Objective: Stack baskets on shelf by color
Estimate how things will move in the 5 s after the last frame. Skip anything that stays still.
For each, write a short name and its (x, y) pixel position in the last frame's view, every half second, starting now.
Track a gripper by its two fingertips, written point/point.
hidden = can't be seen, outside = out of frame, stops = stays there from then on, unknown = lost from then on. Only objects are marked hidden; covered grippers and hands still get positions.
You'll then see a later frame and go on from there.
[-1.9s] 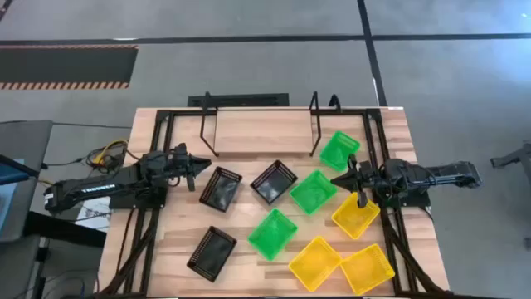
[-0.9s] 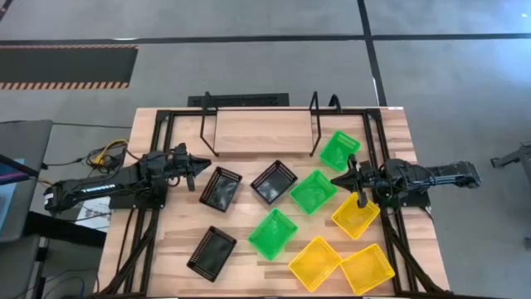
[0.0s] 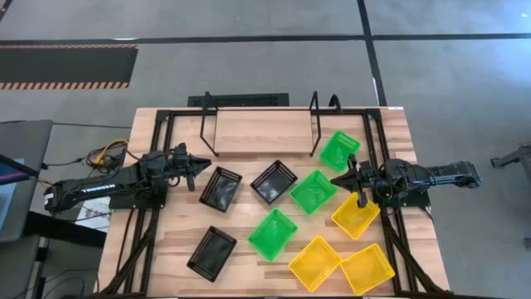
robot's left gripper: (211, 162)/(212, 164) (211, 162)/(212, 164) (211, 162)/(212, 164) (211, 162)/(212, 164) (211, 162)/(212, 164) (211, 159)/(211, 161) (209, 155)/(210, 156) stops
robot's right gripper: (331, 183)/(331, 181) (331, 182)/(330, 180) (331, 181)/(330, 180) (331, 181)/(330, 179) (331, 181)/(330, 180) (334, 176)/(333, 174) (341, 162)/(341, 161) (345, 160)/(344, 157) (346, 153)/(345, 150) (344, 145)/(344, 142) (335, 152)/(337, 150)

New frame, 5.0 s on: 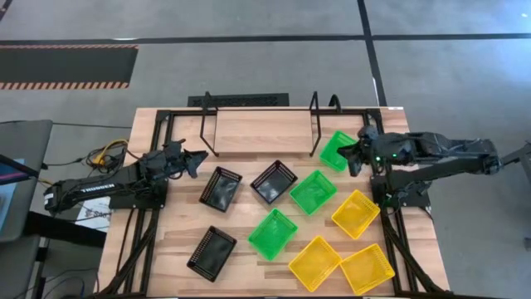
black plastic basket: (221, 189) (221, 189) (221, 189) (221, 189) (221, 189) (221, 189) (221, 189) (224, 190) (228, 190) (229, 190) (233, 189)
robot's left gripper: (207, 153)/(208, 154) (209, 157)/(210, 159) (210, 161)/(211, 163) (209, 160)/(211, 162) (210, 163)/(211, 166) (197, 169)/(197, 169) (201, 182)/(201, 182) (210, 187)/(214, 190) (211, 184)/(216, 185) (212, 194)/(217, 194) (218, 200)/(222, 200)
robot's right gripper: (335, 152)/(337, 150) (335, 187)/(338, 186) (344, 216)/(348, 216) (352, 229)/(359, 229) (311, 209)/(319, 208) (274, 185)/(277, 180) (289, 167)/(288, 159) (309, 170)/(306, 162) (320, 171)/(317, 162) (336, 169)/(332, 159) (336, 169)/(332, 160)

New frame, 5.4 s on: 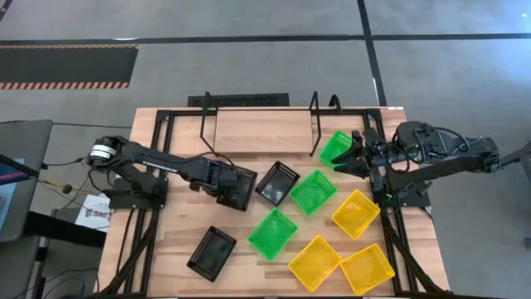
black plastic basket: (237, 188) (240, 163) (245, 139) (253, 124) (252, 127) (251, 129) (251, 130) (255, 135) stops
robot's left gripper: (223, 191)/(223, 191) (223, 164)/(223, 164) (231, 137)/(231, 137) (242, 131)/(242, 131) (241, 137)/(241, 137) (241, 137)/(241, 137) (240, 136)/(240, 136) (243, 142)/(243, 142) (240, 142)/(240, 142) (239, 142)/(240, 142) (239, 136)/(245, 137)
robot's right gripper: (335, 169)/(332, 161) (331, 148)/(331, 148) (333, 137)/(333, 137) (333, 137)/(333, 137) (333, 138)/(333, 138) (333, 139)/(333, 139) (333, 139)/(333, 139) (333, 140)/(333, 140) (334, 141)/(334, 141) stops

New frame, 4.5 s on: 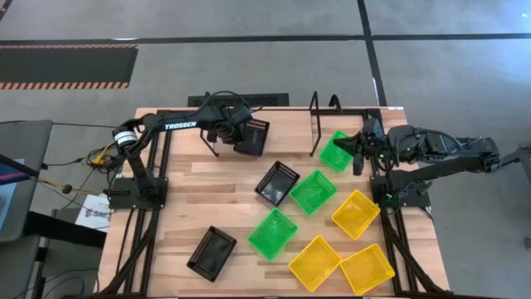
robot's left gripper: (239, 142)/(240, 142) (239, 136)/(245, 137) (225, 115)/(232, 118) (231, 124)/(238, 129) (247, 167)/(251, 170) (252, 173)/(255, 175) (252, 175)/(255, 177) (251, 171)/(256, 174) (253, 170)/(259, 173) (257, 172)/(263, 175) (257, 176)/(262, 179)
robot's right gripper: (334, 142)/(334, 142) (333, 145)/(333, 145) (332, 143)/(332, 143) (332, 141)/(332, 141) (349, 145)/(349, 145) (366, 143)/(366, 143) stops

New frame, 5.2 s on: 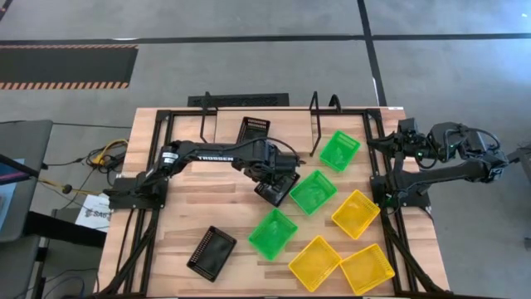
robot's left gripper: (257, 176)/(263, 180) (258, 176)/(263, 179) (260, 174)/(266, 179) (263, 177)/(271, 182) (267, 185)/(274, 190) stops

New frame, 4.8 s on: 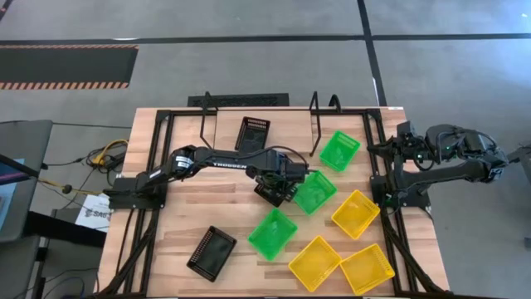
black plastic basket: (277, 184) (277, 184) (277, 184) (277, 184) (277, 184) (277, 184) (278, 185) (280, 182) (283, 178) (274, 157) (261, 131)
robot's left gripper: (269, 184)/(276, 190) (270, 184)/(278, 189) (272, 189)/(279, 195) (273, 187)/(280, 193) (270, 184)/(276, 190) (264, 176)/(270, 182) (258, 180)/(264, 186) (265, 182)/(266, 183) (270, 178)/(270, 178) (252, 132)/(252, 132) (241, 126)/(241, 126)

